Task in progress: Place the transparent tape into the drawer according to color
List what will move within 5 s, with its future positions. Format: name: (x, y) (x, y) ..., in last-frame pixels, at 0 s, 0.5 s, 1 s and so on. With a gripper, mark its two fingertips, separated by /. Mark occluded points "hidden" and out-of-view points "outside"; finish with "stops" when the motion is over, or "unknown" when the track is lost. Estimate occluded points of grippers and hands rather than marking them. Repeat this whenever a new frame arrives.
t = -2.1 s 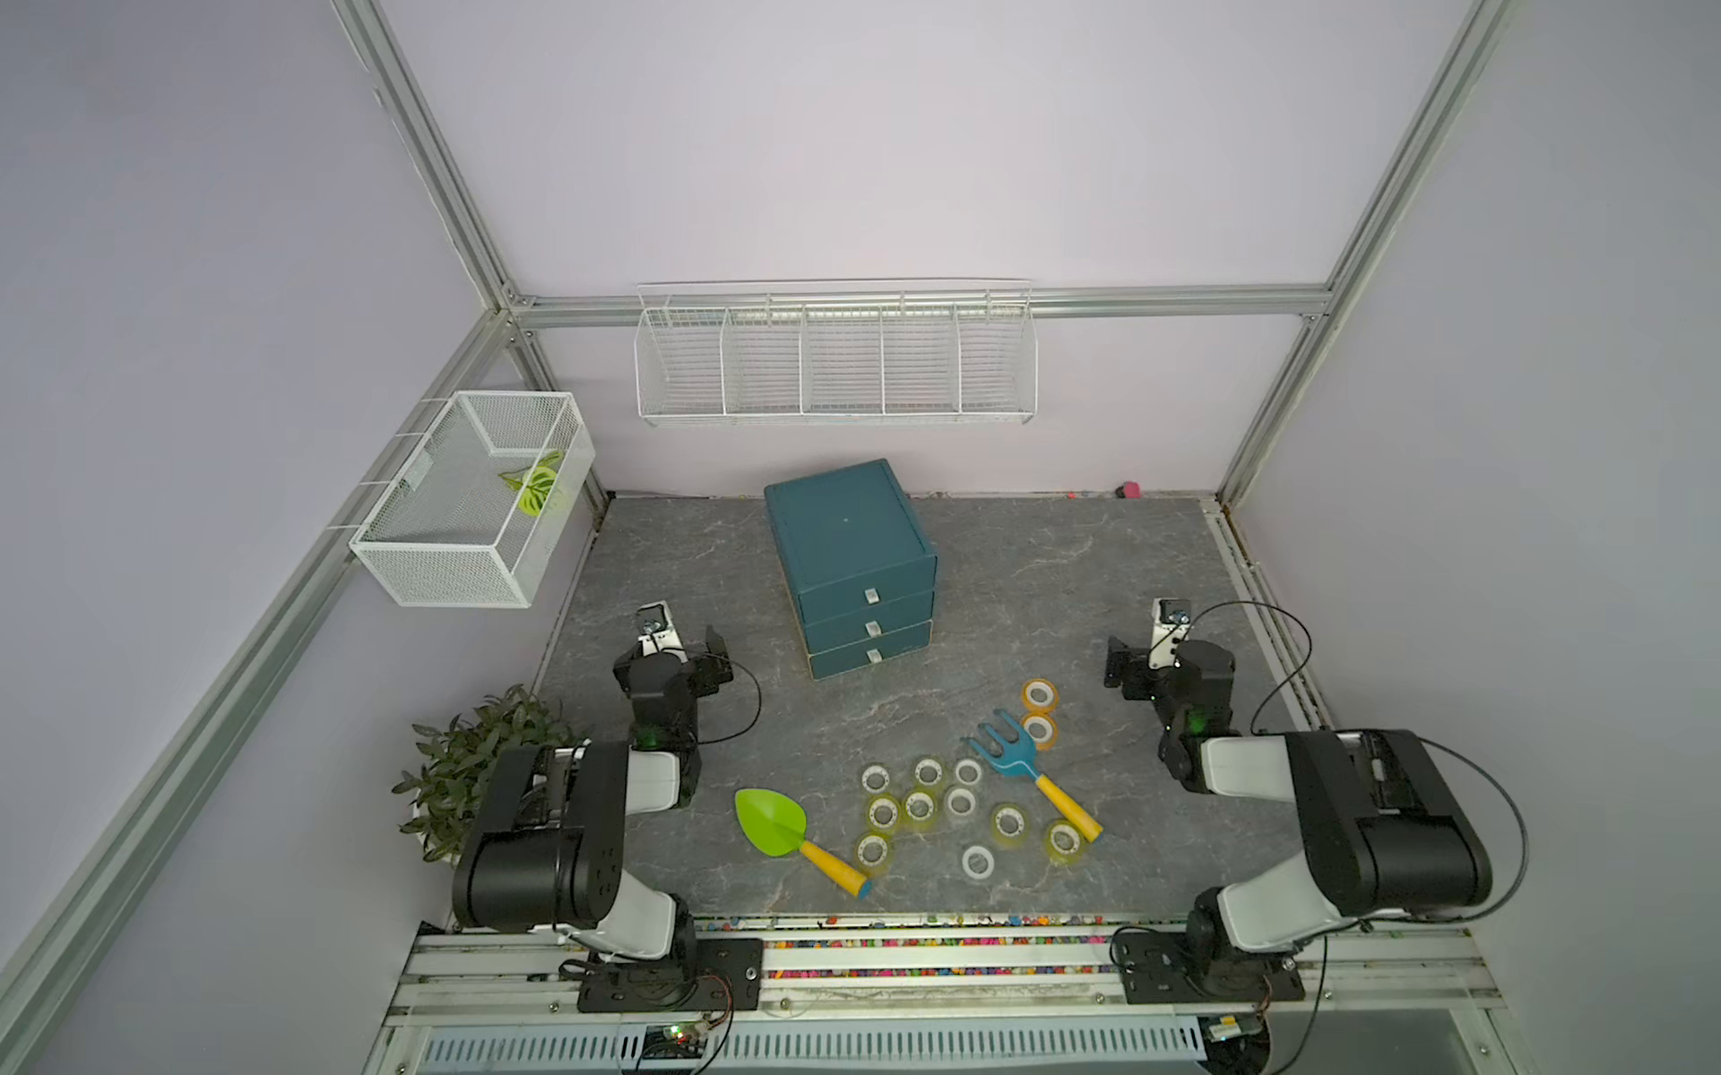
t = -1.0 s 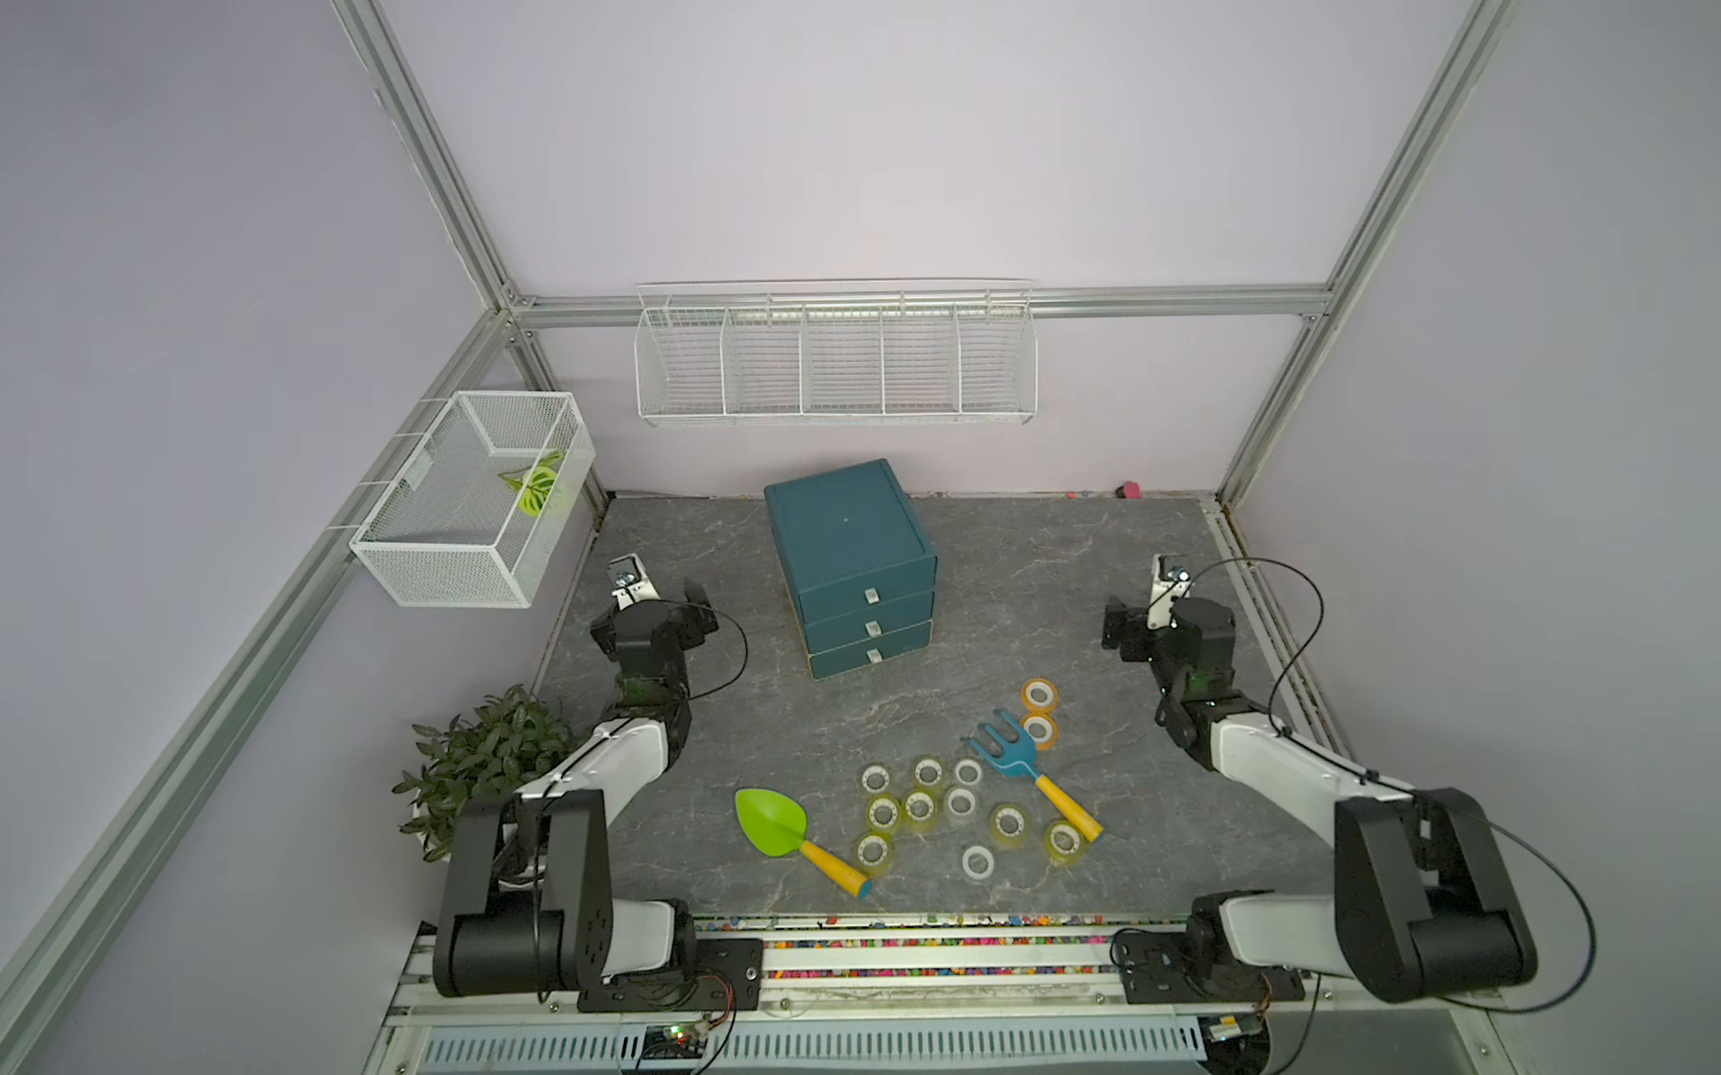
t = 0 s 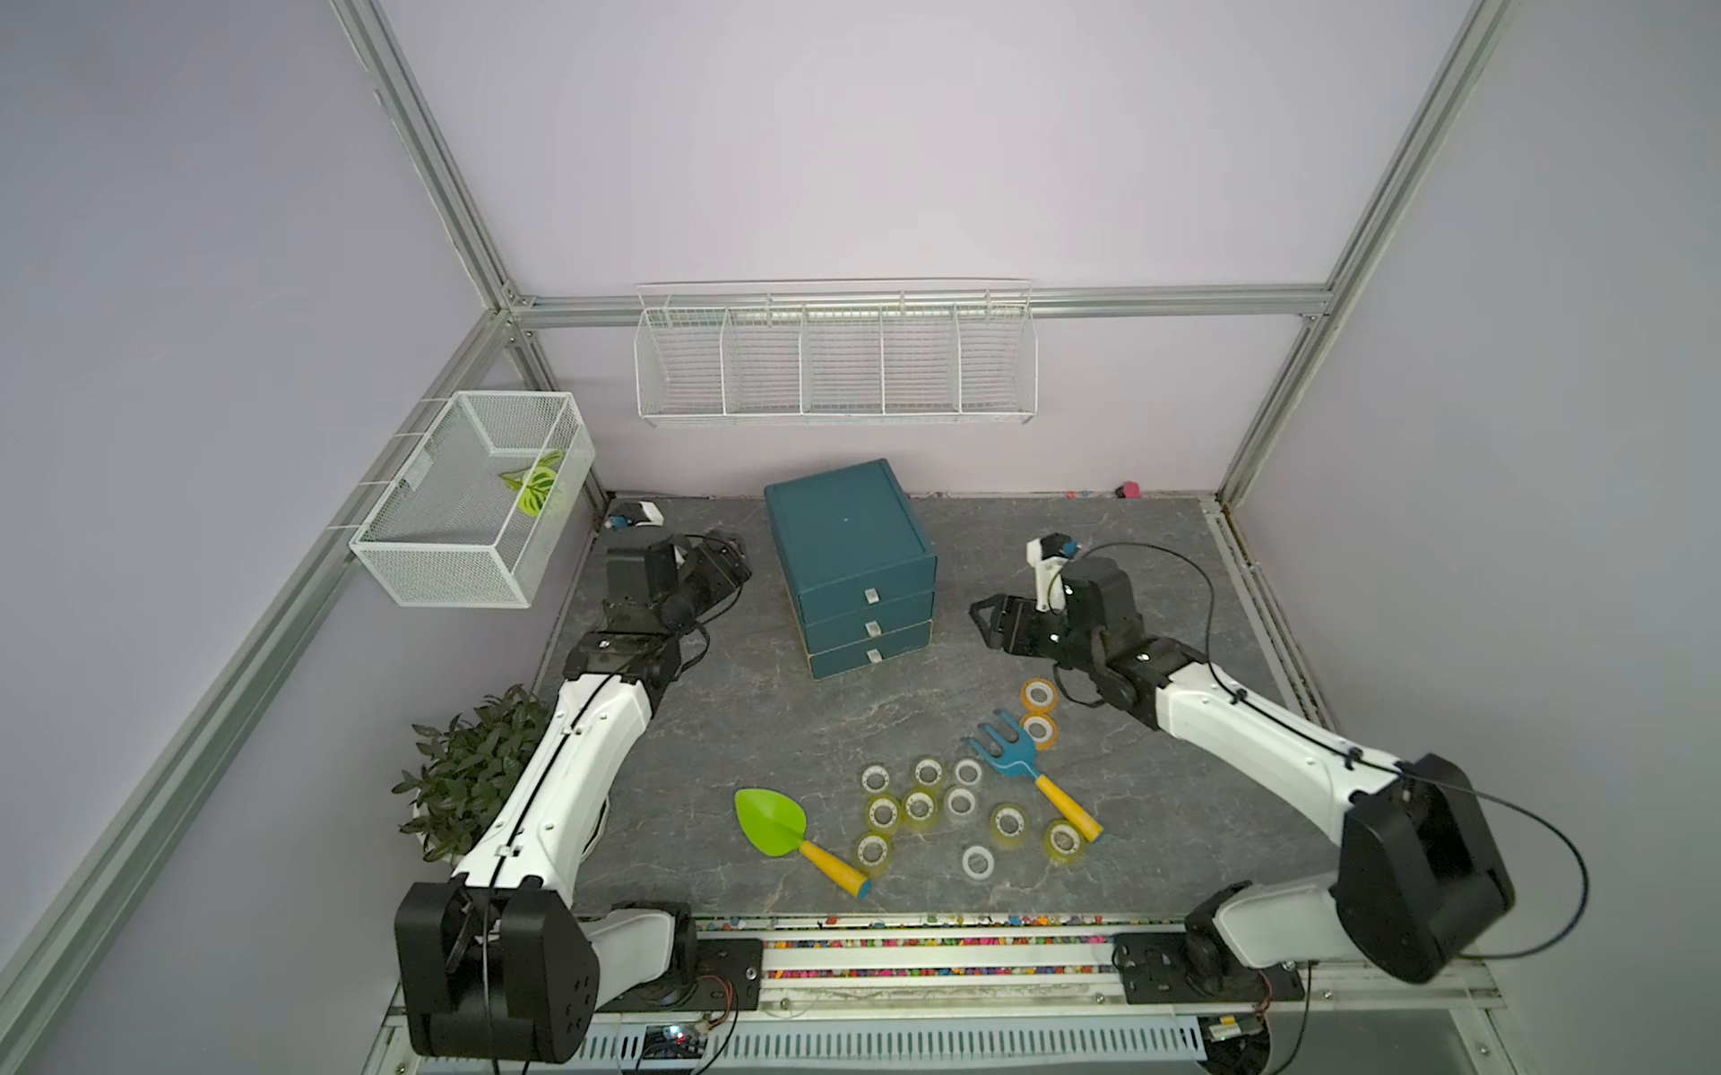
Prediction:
teal top drawer: (866, 589) (866, 589) (866, 589) (866, 589) (866, 589) (874, 600) (887, 615) stops
left gripper: (715, 535)/(748, 570) (743, 542)/(768, 575) (771, 549)/(789, 580) (790, 555)/(803, 584) (796, 559)/(807, 586) (800, 560)/(810, 589) (804, 562)/(815, 591) (798, 556)/(810, 587) (774, 538)/(790, 574) (772, 556)/(788, 596) (772, 567)/(788, 607)
right gripper: (971, 615)/(990, 594) (934, 609)/(950, 590) (896, 603)/(911, 586) (872, 598)/(884, 585) (869, 594)/(877, 589) (885, 621)/(890, 613) (909, 657)/(917, 647) (942, 679)/(959, 660) (1021, 712)/(1039, 687) stops

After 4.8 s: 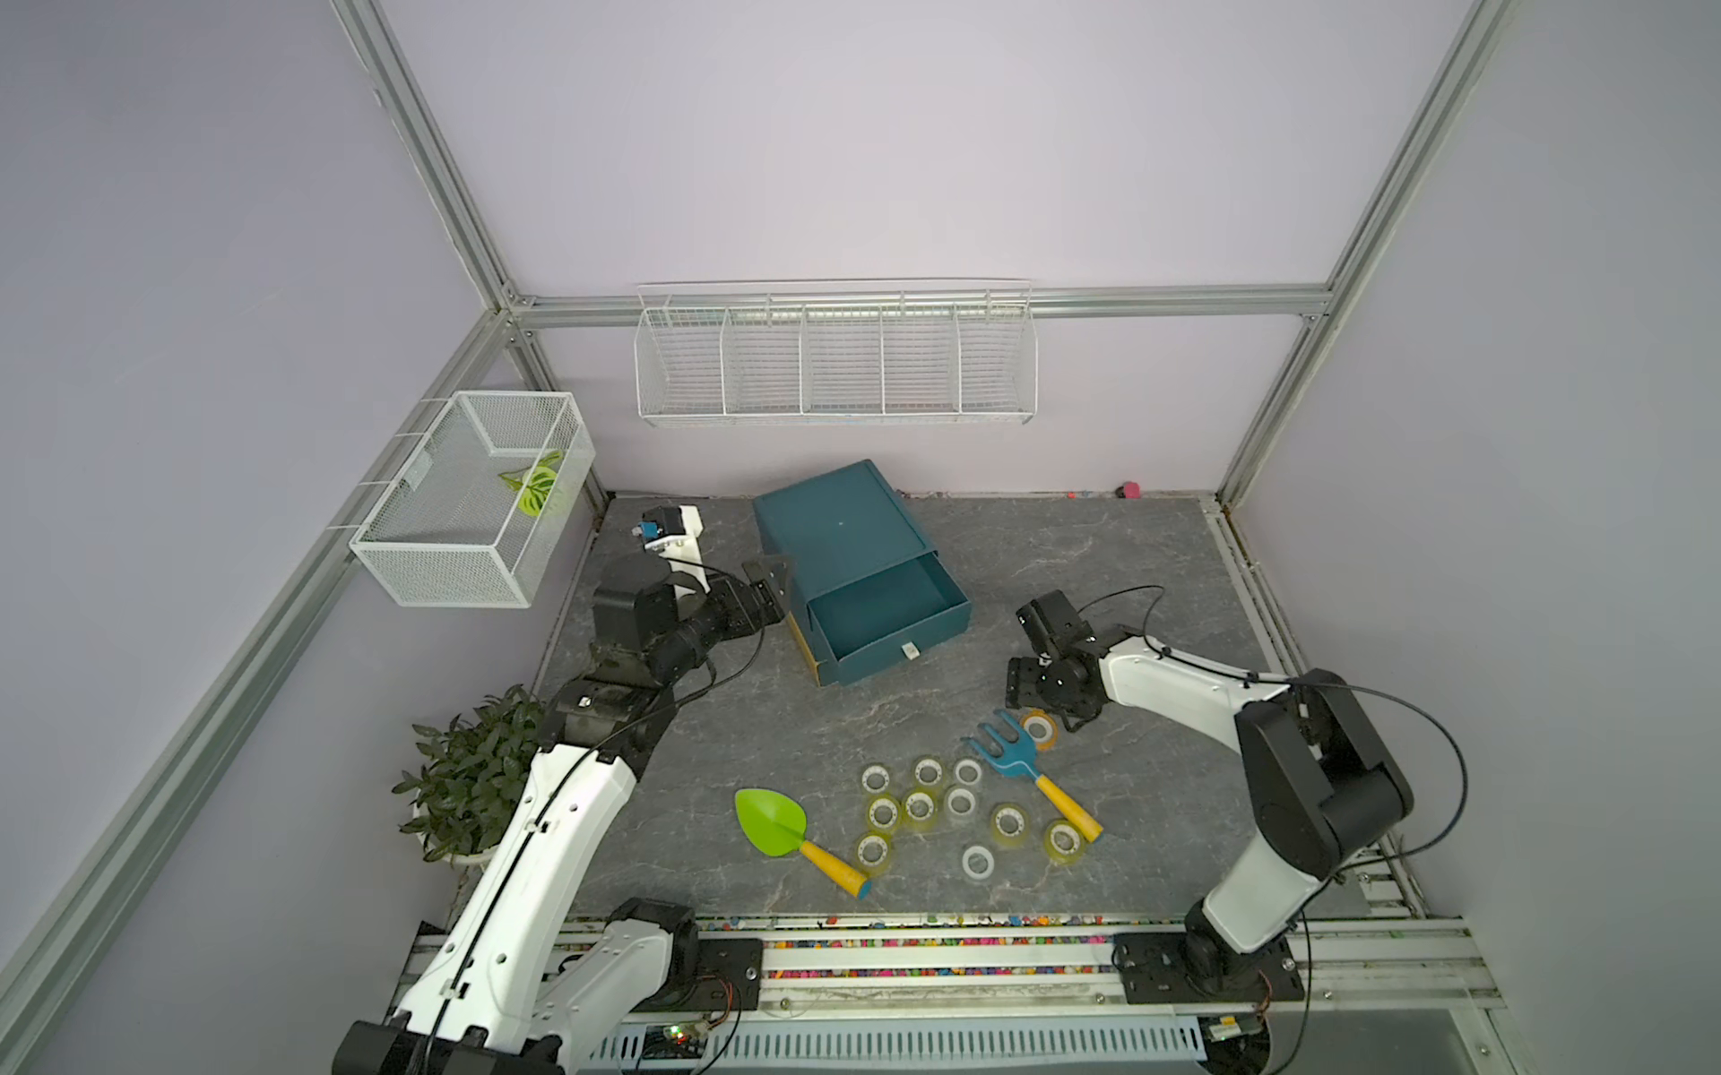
orange tape roll: hidden hidden hidden (963, 696) (928, 726) stops
right gripper: (1011, 704)/(1041, 691) (1014, 707)/(1043, 696) (1022, 701)/(1041, 693) (1043, 677)/(1051, 656) (1023, 685)/(1033, 663) (1033, 744)/(1043, 717) (1014, 761)/(1031, 736) (1017, 750)/(1040, 735) (1019, 742)/(1046, 734) (1016, 730)/(1039, 720) (1011, 709)/(1027, 695)

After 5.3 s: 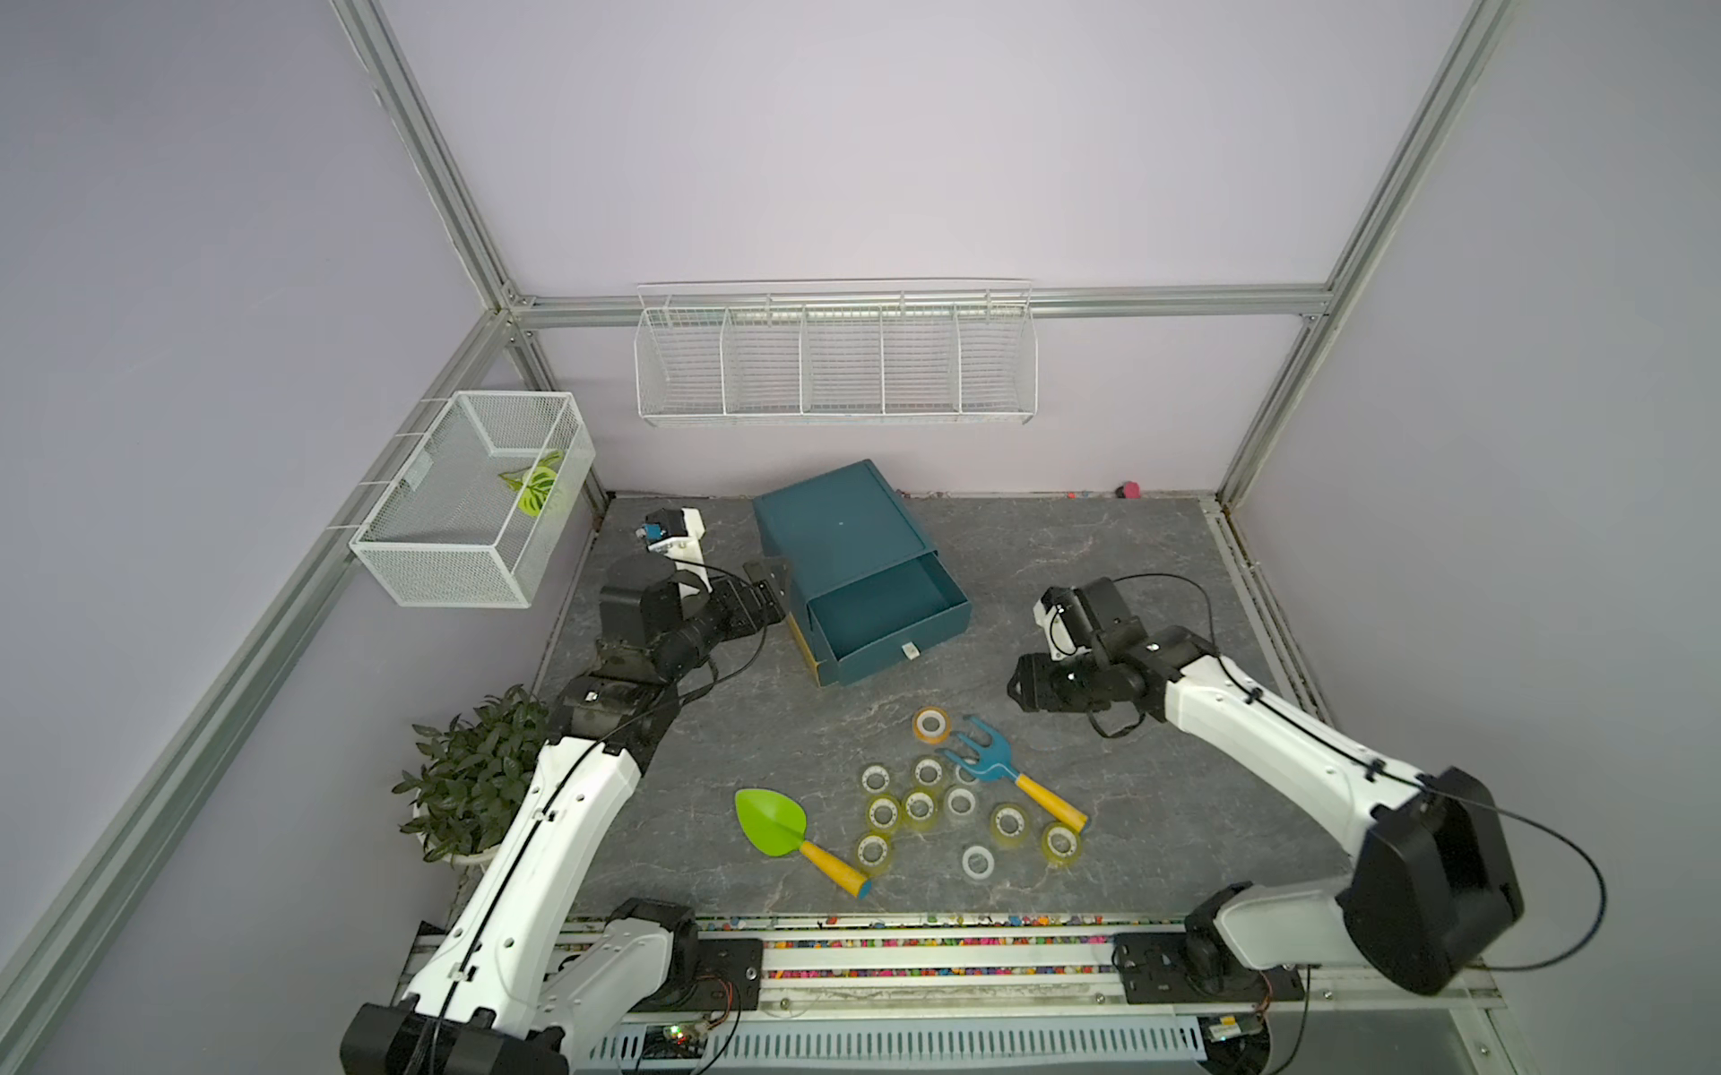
orange tape roll: (930, 726) (930, 726) (930, 726) (930, 726) (930, 726) (930, 726) (930, 726) hidden hidden hidden (1006, 701)
blue toy rake with yellow handle: (1014, 771) (1014, 771) (1014, 771) (1014, 771) (1014, 771) (1014, 771) (1014, 771) (1014, 771) (1015, 772) (1041, 783) (1065, 793)
right gripper: (1008, 696)/(1019, 680) (948, 636)/(957, 613) (909, 599)/(921, 570) (915, 659)/(928, 627) (930, 759)/(937, 727) (926, 770)/(929, 736) (920, 760)/(919, 725) (923, 756)/(919, 722) (927, 752)/(923, 720) (962, 746)/(960, 714) (998, 732)/(998, 699)

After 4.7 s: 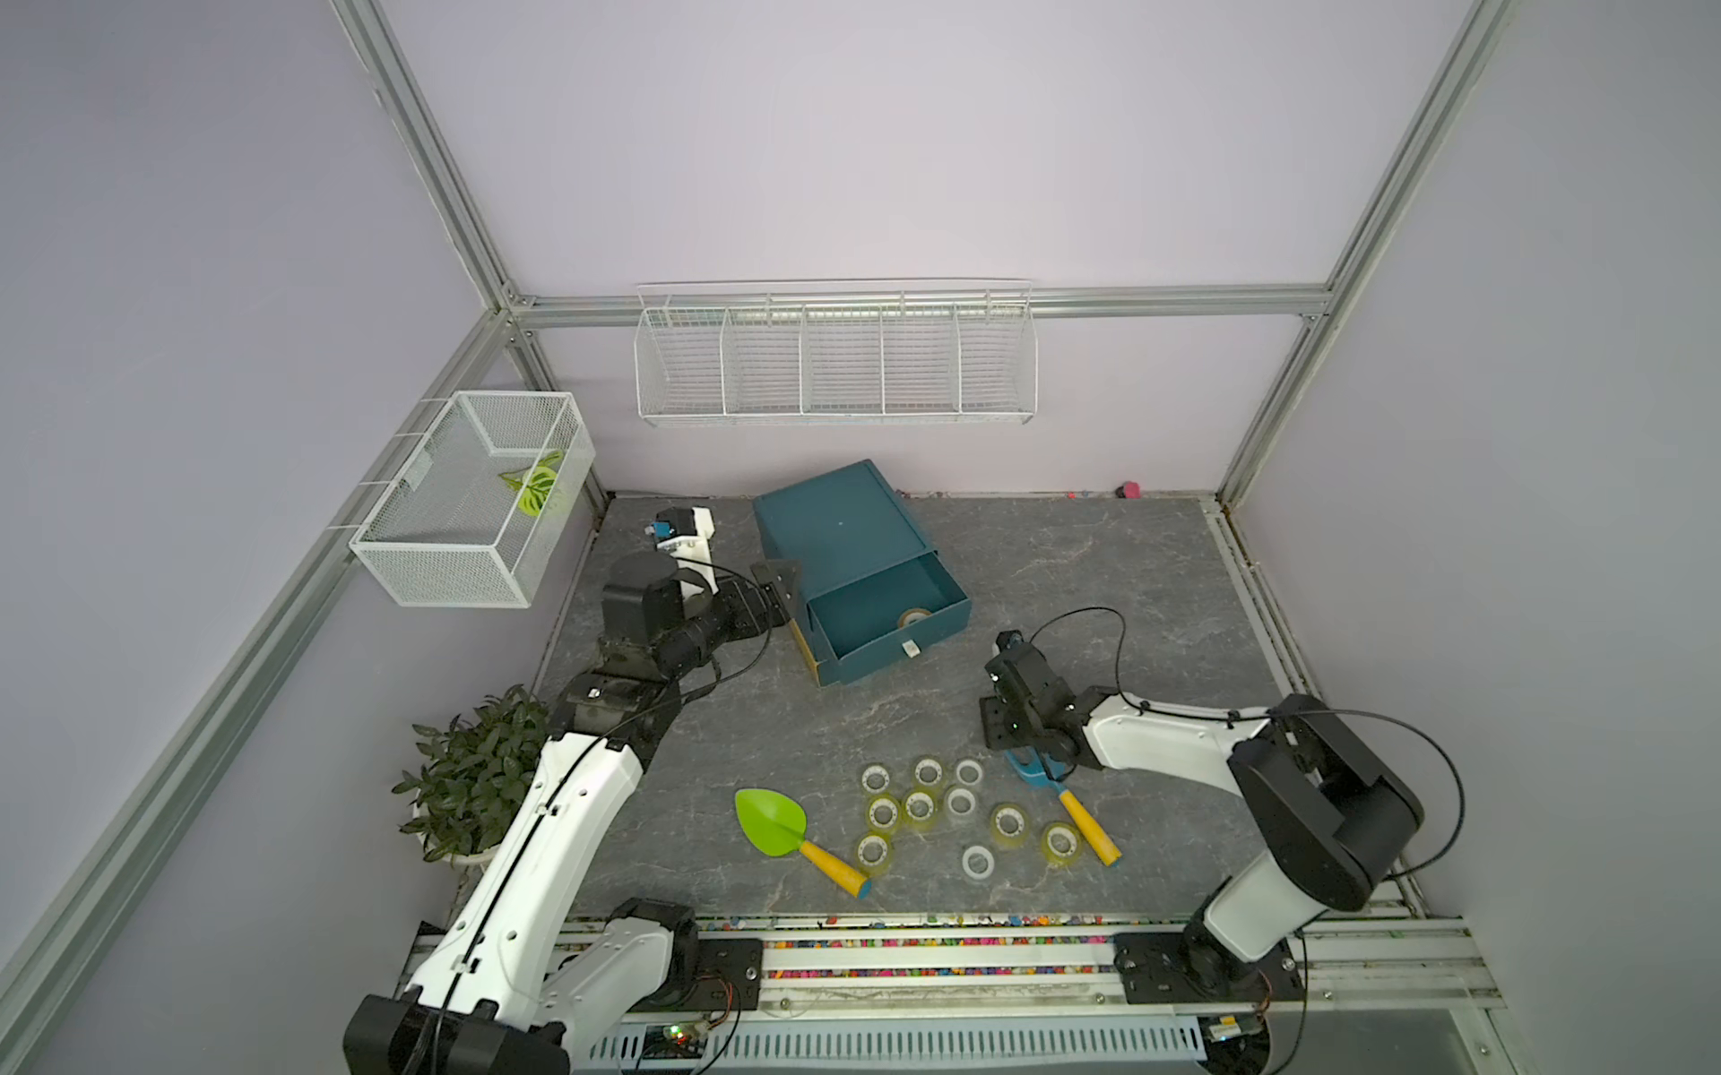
orange tape roll: hidden (1006, 701) (922, 685) (938, 694) (938, 700) (982, 706) (1011, 712) hidden hidden (1019, 718) (1019, 718)
right gripper: (987, 742)/(987, 709) (1008, 723)/(1008, 691) (992, 715)/(995, 683) (949, 738)/(938, 706) (947, 728)/(938, 693) (987, 729)/(980, 692) (1010, 734)/(1010, 700) (997, 734)/(1017, 713) (996, 732)/(1025, 718) stops

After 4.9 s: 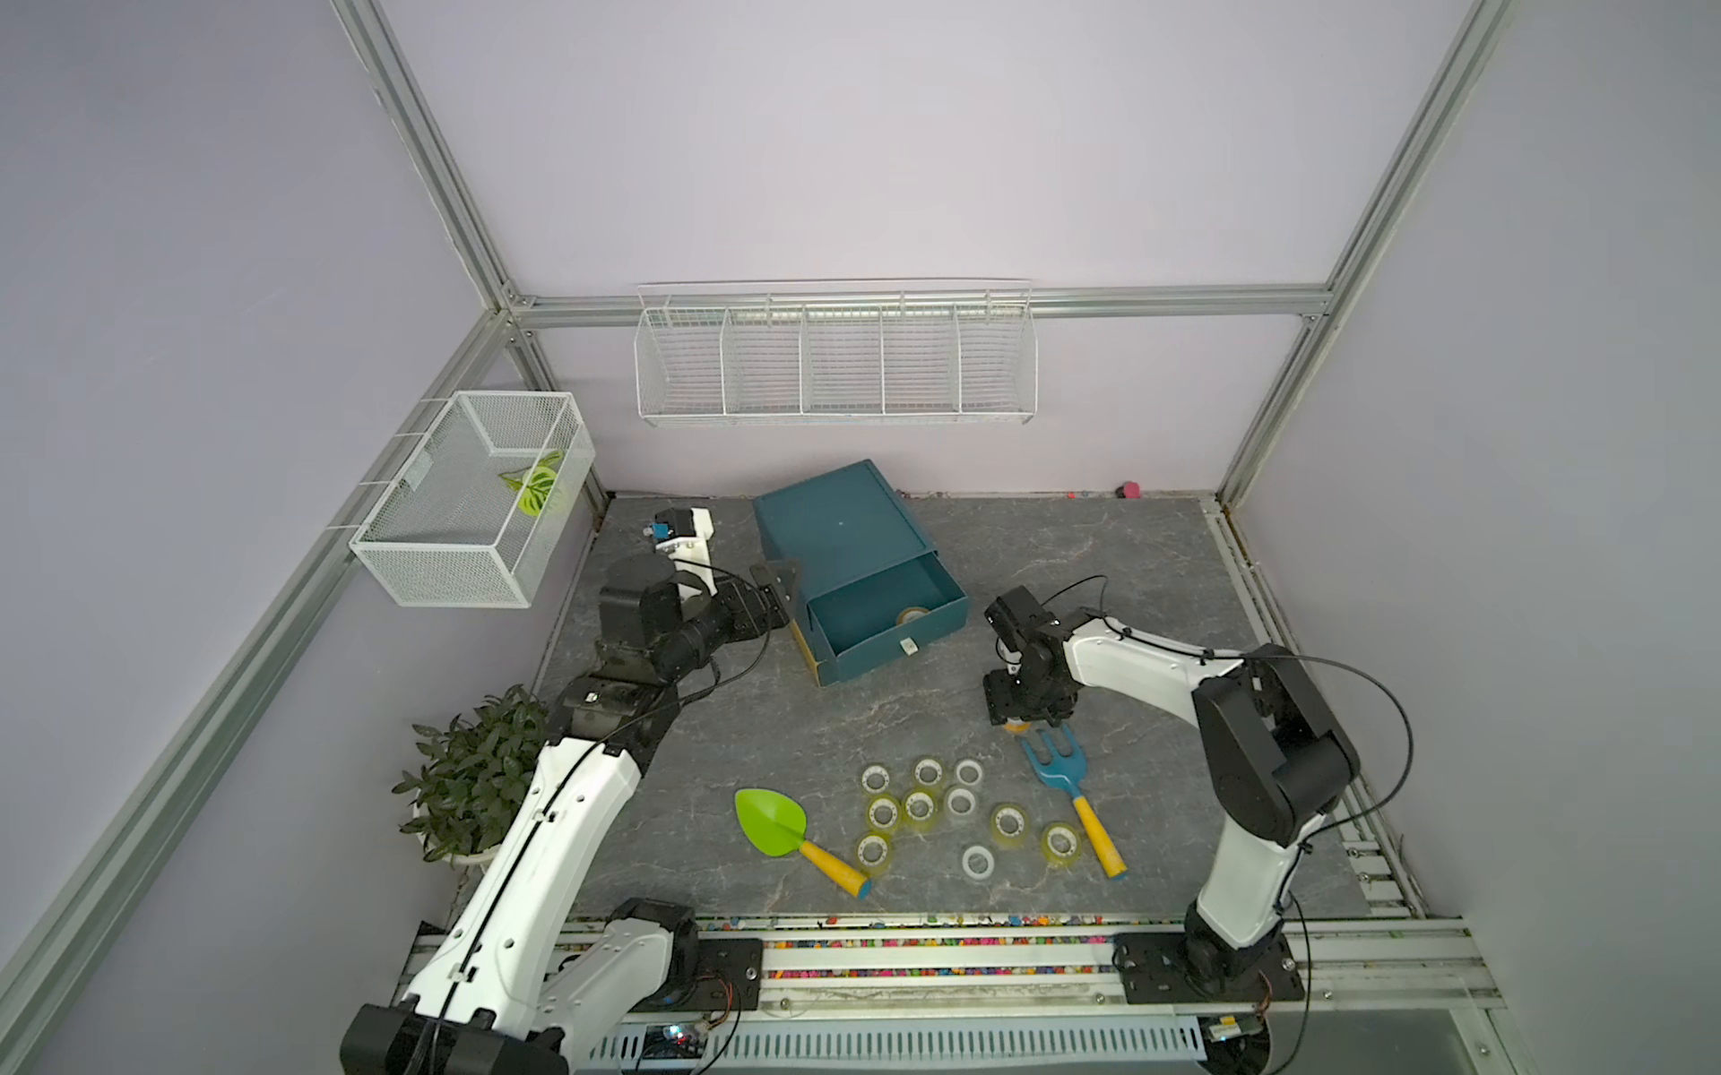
orange tape roll: (1019, 718) (1016, 718) (1014, 723) (1003, 712) (991, 701) (969, 622) (921, 580) (880, 593) (841, 613) stops
right gripper: (995, 723)/(1035, 718) (990, 726)/(1035, 718) (995, 731)/(1027, 720) (986, 711)/(1018, 712) (975, 692)/(1008, 703) (960, 616)/(980, 629) (908, 574)/(929, 588) (907, 592)/(930, 605) (913, 617)/(940, 631) (909, 646)/(934, 666) (878, 624)/(900, 648)

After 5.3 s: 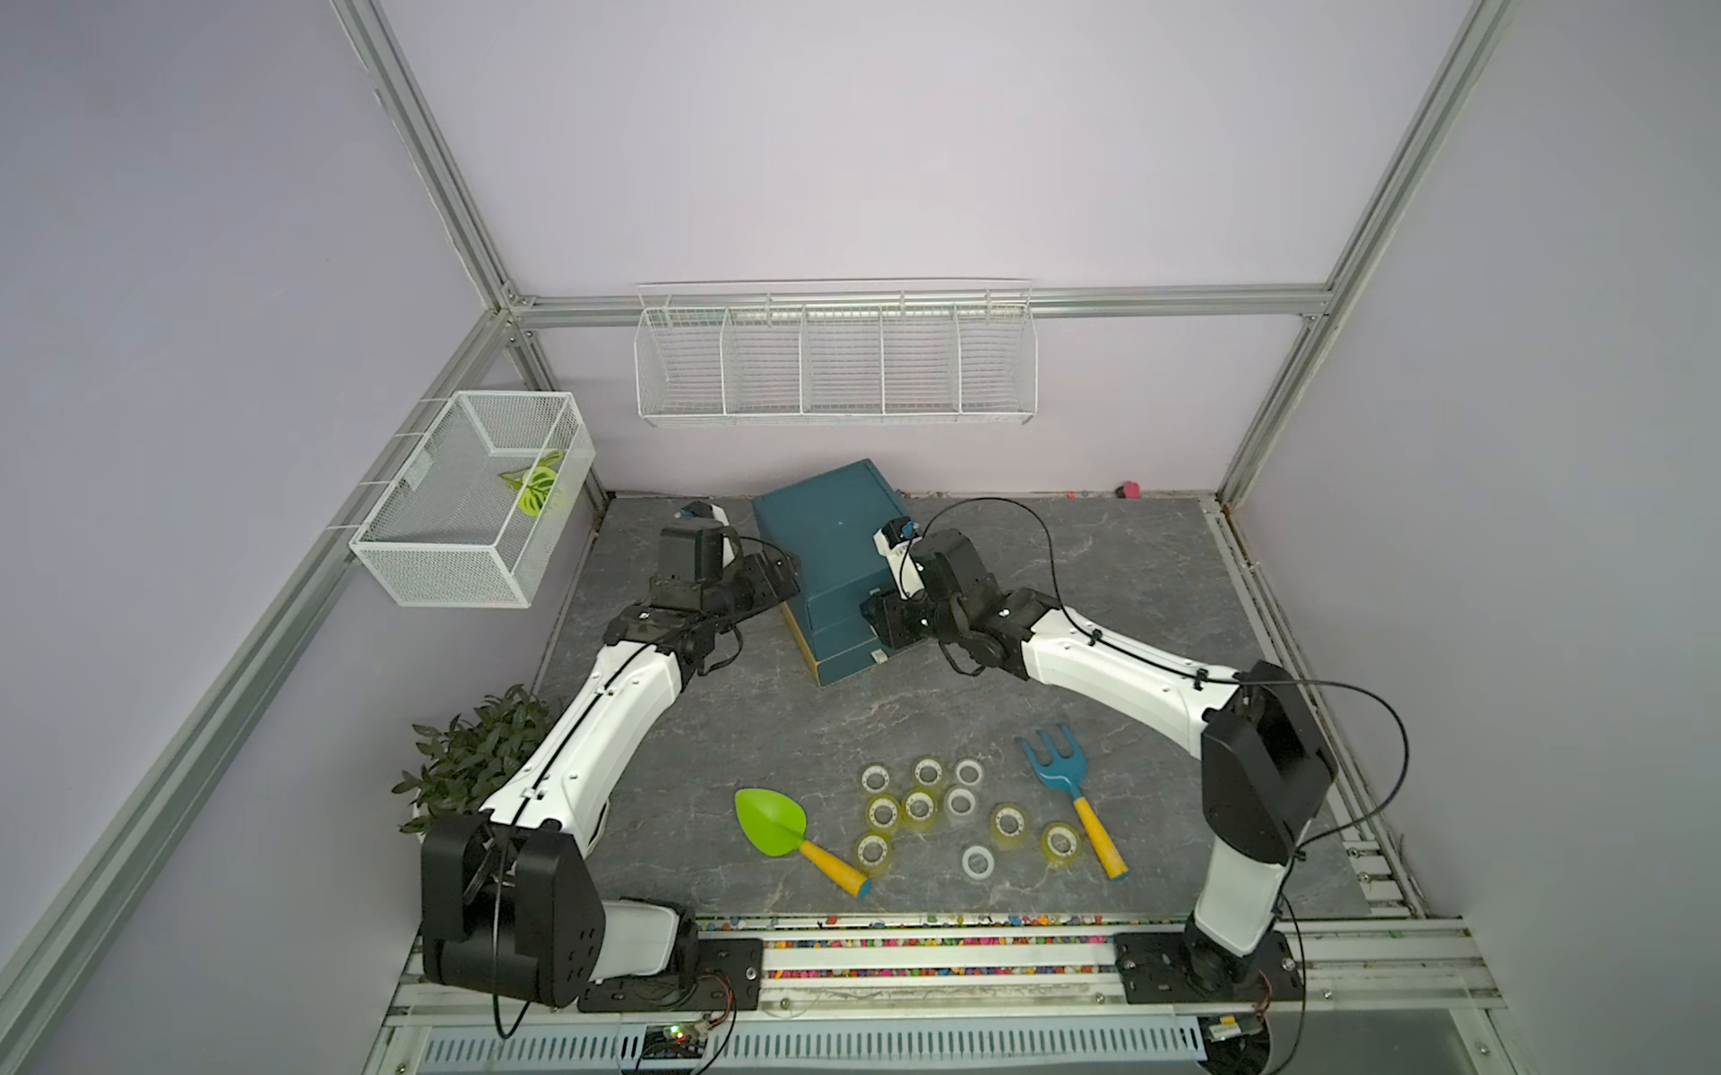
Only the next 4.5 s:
right gripper: (863, 610)/(885, 637) (886, 623)/(905, 648) (883, 626)/(896, 645) (874, 624)/(885, 637) (877, 626)/(885, 639) (876, 623)/(884, 632) (879, 622)/(885, 630) (897, 643)/(902, 651) (922, 671)/(928, 680) (945, 683)/(959, 696)

